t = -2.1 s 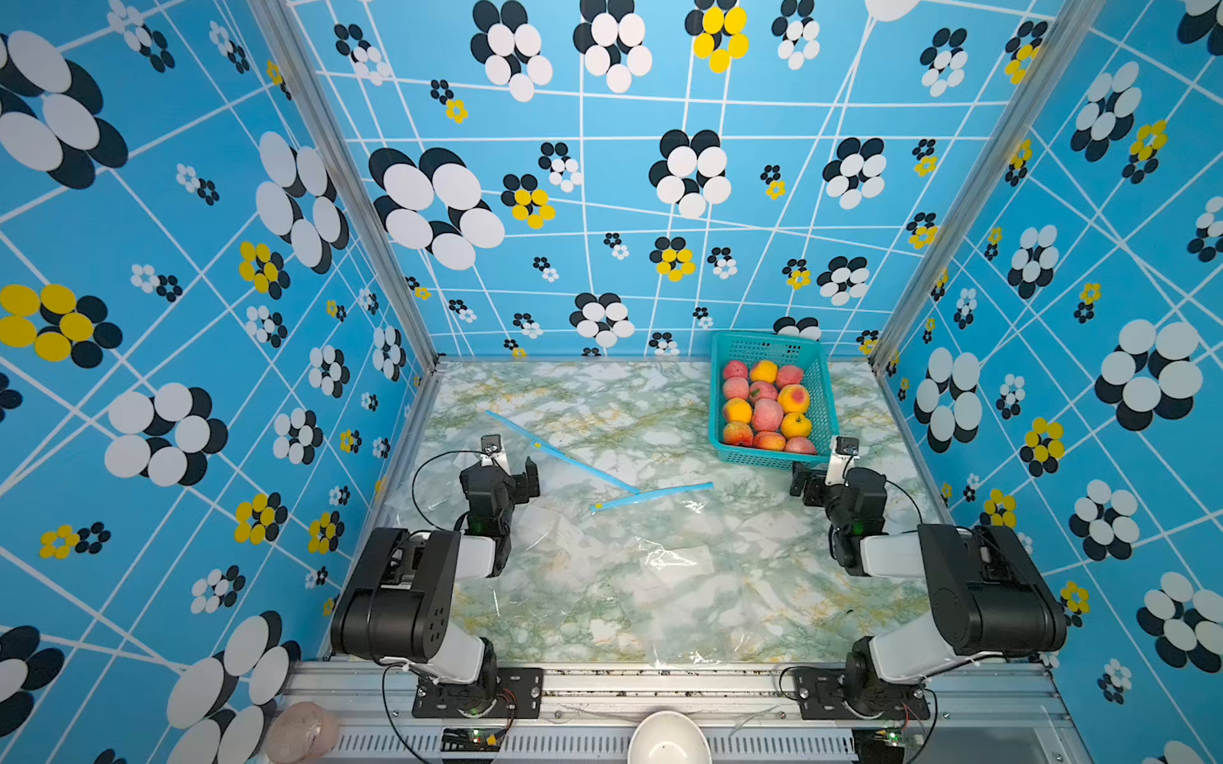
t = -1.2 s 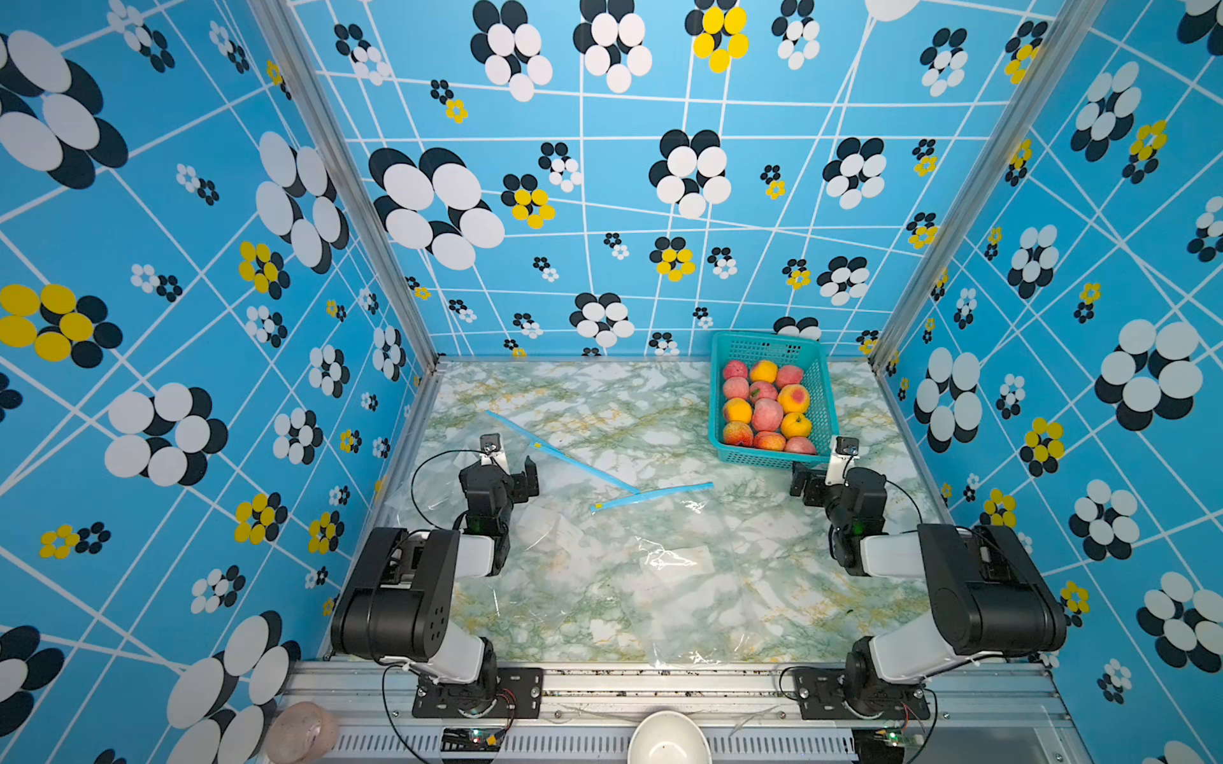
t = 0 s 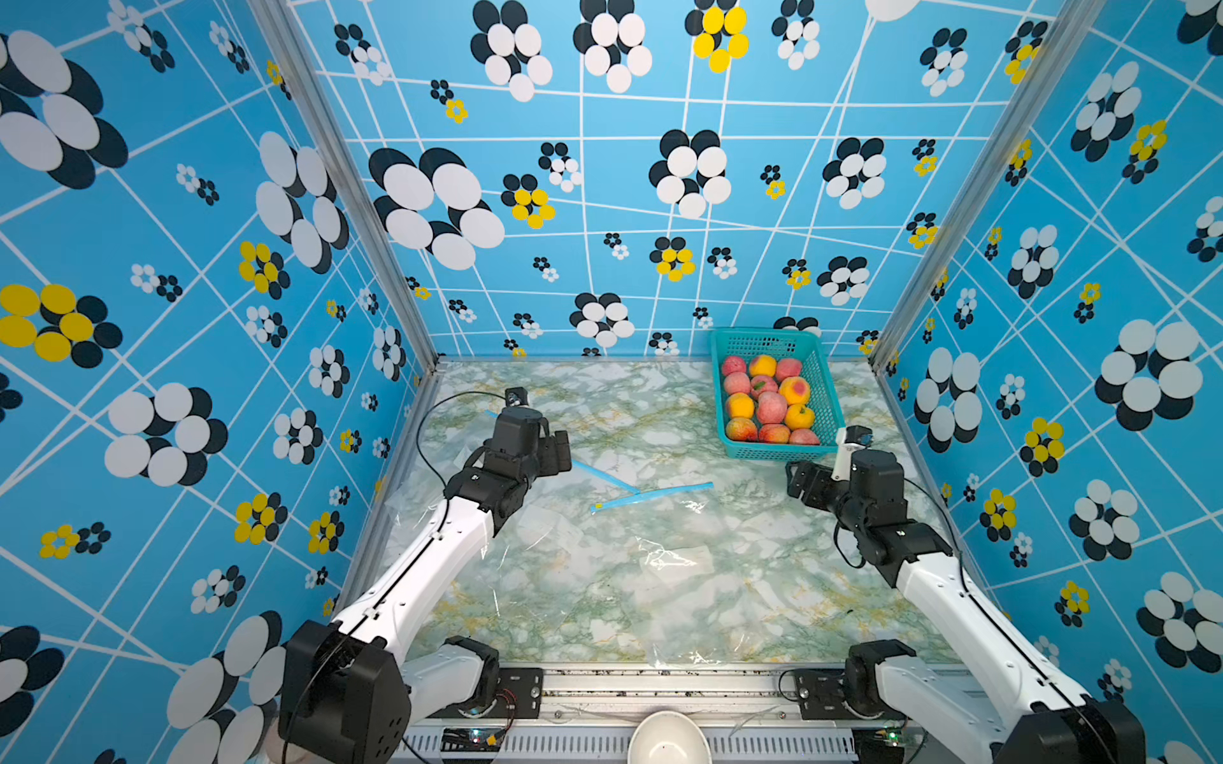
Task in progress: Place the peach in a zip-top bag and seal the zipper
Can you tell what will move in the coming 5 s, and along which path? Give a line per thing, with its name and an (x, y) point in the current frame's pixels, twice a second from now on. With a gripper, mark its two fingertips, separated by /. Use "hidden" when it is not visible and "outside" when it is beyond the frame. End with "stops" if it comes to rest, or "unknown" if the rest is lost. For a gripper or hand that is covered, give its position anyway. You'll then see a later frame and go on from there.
clear zip-top bag with blue zipper: (671, 567) (671, 567) (666, 566) (665, 565) (668, 552) (666, 513) (644, 492) (616, 505) (594, 516) stops
robot's left gripper: (513, 445)/(560, 439) (560, 516)/(605, 517) (565, 524)/(608, 523) (567, 519)/(610, 518) (564, 523)/(608, 521) (573, 478)/(616, 472) (547, 457)/(588, 446) (587, 498)/(626, 498) (536, 543)/(563, 535) stops
robot's right gripper: (791, 465)/(830, 476) (711, 523)/(742, 527) (712, 524)/(715, 524) (704, 519)/(731, 524) (710, 544)/(710, 544) (710, 478)/(710, 478) (648, 486)/(655, 495) (694, 501)/(715, 508) (636, 431)/(660, 430) (632, 445)/(653, 442) (628, 457)/(643, 456)

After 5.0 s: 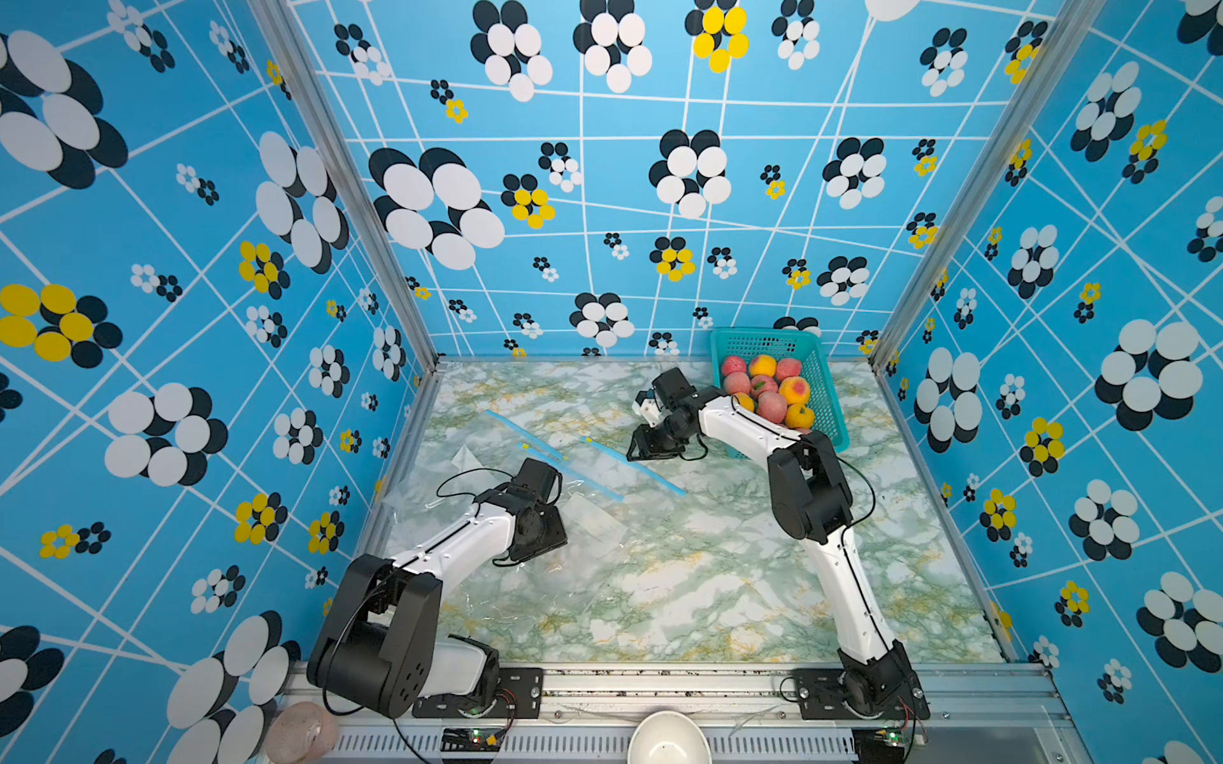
clear zip-top bag with blue zipper: (587, 521) (587, 521) (587, 522) (589, 524) (593, 515) (608, 464) (592, 493) (583, 499) stops
robot's left gripper: (538, 548)/(559, 539) (538, 549)/(558, 541) (537, 552)/(558, 543) (538, 550)/(558, 542) (540, 548)/(562, 539) (560, 468)/(593, 459) (607, 488)/(642, 484) (627, 482)/(661, 479) (635, 477)/(642, 477) stops
robot's right gripper: (628, 457)/(643, 456) (627, 464)/(634, 464) (629, 464)/(633, 464) (621, 479)/(630, 479) (639, 483)/(639, 483) (680, 442)/(681, 442) (651, 493)/(652, 493) (639, 494)/(640, 494) (636, 492)/(638, 491) (656, 478)/(668, 478) (655, 480)/(671, 480)

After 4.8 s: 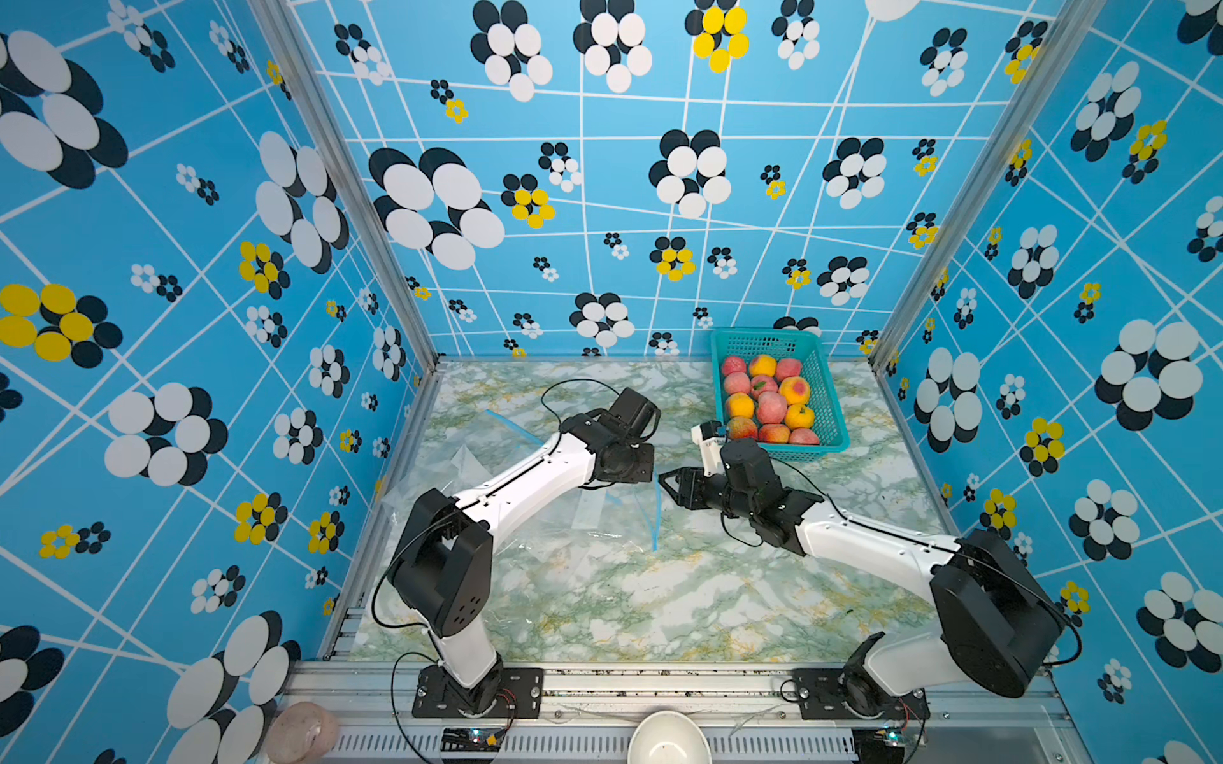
clear zip-top bag with blue zipper: (581, 497) (587, 497) (587, 497) (591, 499) (594, 500) (593, 502) (595, 502) (596, 501) (590, 494) (594, 489) (603, 486)
robot's right gripper: (660, 479)/(676, 478) (657, 487)/(670, 487) (686, 489)/(690, 490) (683, 490)/(683, 490) (680, 491)/(680, 491) (681, 490)/(681, 490) (692, 506)/(698, 508) (689, 499)/(706, 503) (696, 469)/(717, 472) (752, 414)/(780, 423) (740, 413)/(768, 417)

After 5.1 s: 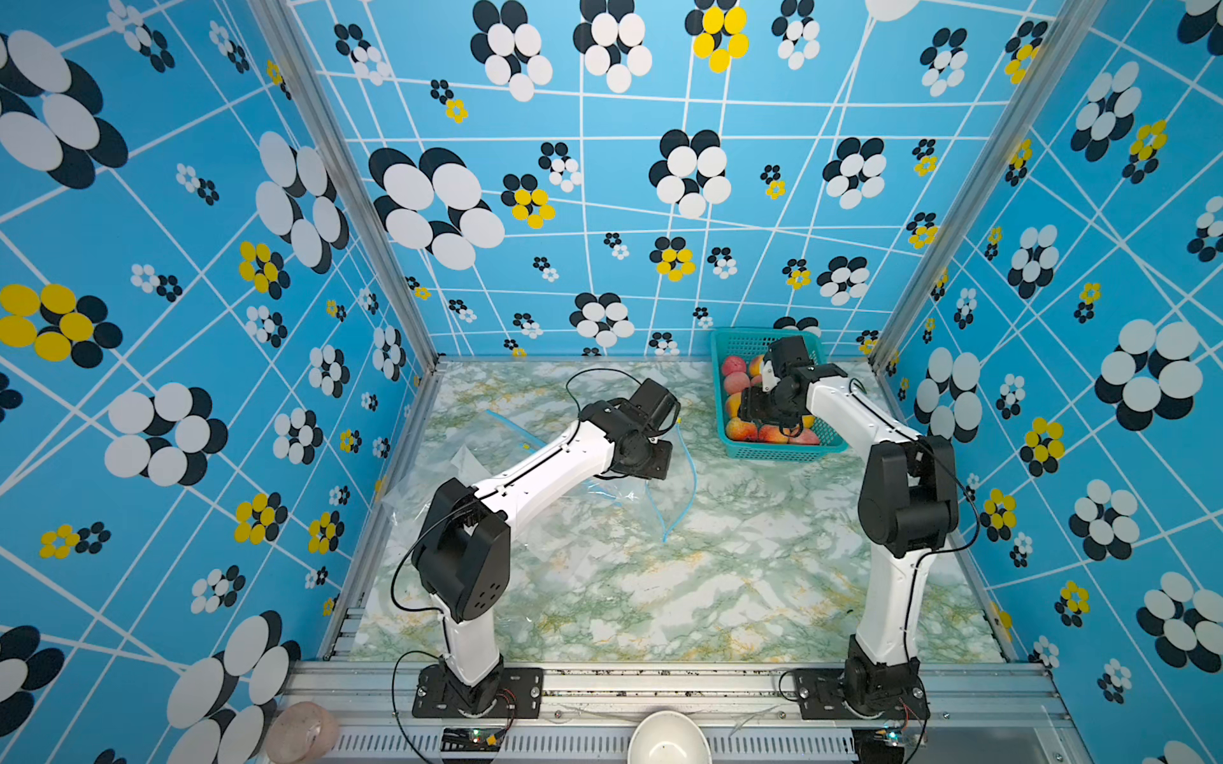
yellow-orange peach: (740, 407) (740, 407) (741, 407) (741, 407) (753, 384) (722, 416) (692, 468) (682, 473) (673, 465) stops
robot's right gripper: (740, 414)/(768, 418) (733, 401)/(760, 404) (729, 403)/(756, 403) (732, 404)/(755, 403) (746, 377)/(771, 378) (717, 415)/(740, 415) (687, 466)/(707, 465) (674, 466)/(696, 471) (667, 446)/(693, 453) (671, 443)/(698, 449) (699, 431)/(721, 437)

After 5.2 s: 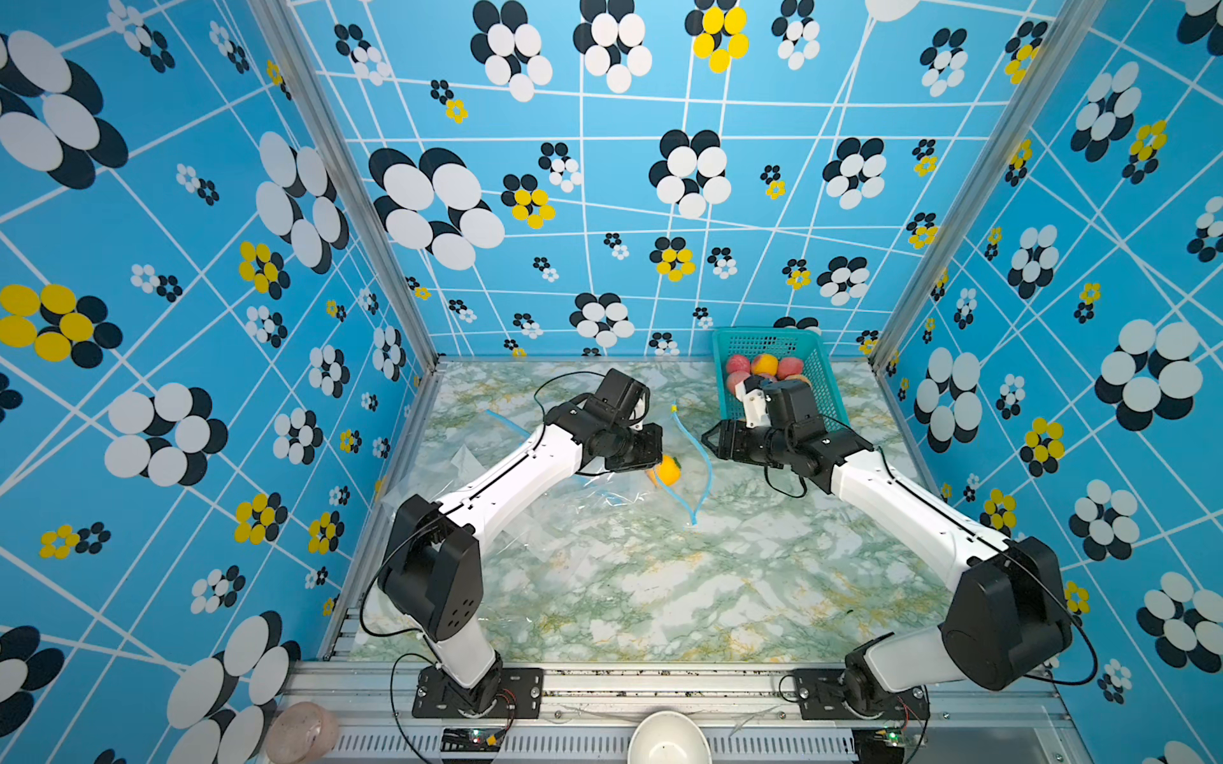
clear zip-top bag with blue zipper: (615, 476) (621, 472) (628, 436) (628, 424) (622, 457) (621, 474) stops
yellow-orange peach: (663, 470) (669, 462) (672, 425) (634, 429) (606, 472) (604, 490) stops
robot's left gripper: (661, 459)/(661, 459) (663, 451)/(663, 451) (646, 408)/(646, 408) (649, 404)/(649, 404) (655, 436)/(655, 436) (660, 455)/(660, 455) (665, 459)/(665, 459) (665, 459)/(665, 459) (668, 460)/(668, 460) (672, 453)/(672, 453) (676, 445)/(676, 445)
robot's right gripper: (703, 439)/(725, 443) (703, 462)/(708, 462) (712, 393)/(712, 393) (695, 397)/(695, 397) (681, 446)/(683, 447) (708, 424)/(730, 434) (738, 387)/(768, 394) (735, 414)/(763, 416) (735, 423)/(758, 425) (757, 377)/(783, 379) (686, 438)/(705, 443)

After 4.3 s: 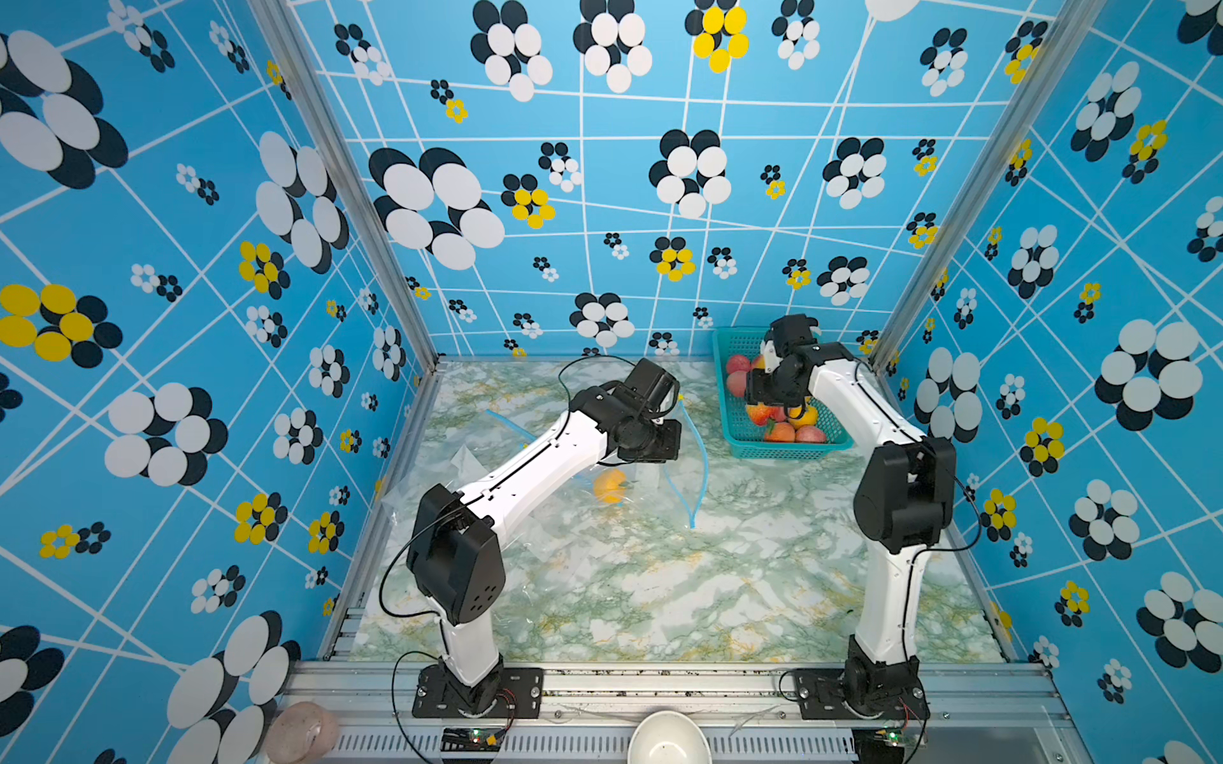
yellow-orange peach: (611, 487) (606, 486) (601, 484) (596, 484) (595, 488) (585, 492) stops
orange-red peach: (761, 411) (737, 424) (714, 437) (693, 452) (679, 476) (633, 485) (610, 488) (610, 489) (610, 489) (611, 488) (617, 481)
pink-red peach: (780, 434) hidden hidden hidden hidden (772, 432) (772, 432) (772, 432) (771, 429) (762, 416) (701, 455)
robot's right gripper: (746, 397)/(771, 399) (717, 413)/(739, 416) (677, 441)/(694, 448) (683, 426)/(695, 436) (678, 448)/(692, 462) (691, 430)/(717, 440) (762, 402)/(794, 408) (756, 416)/(787, 419) (756, 431)/(781, 433) (764, 387)/(791, 390) (687, 442)/(707, 447)

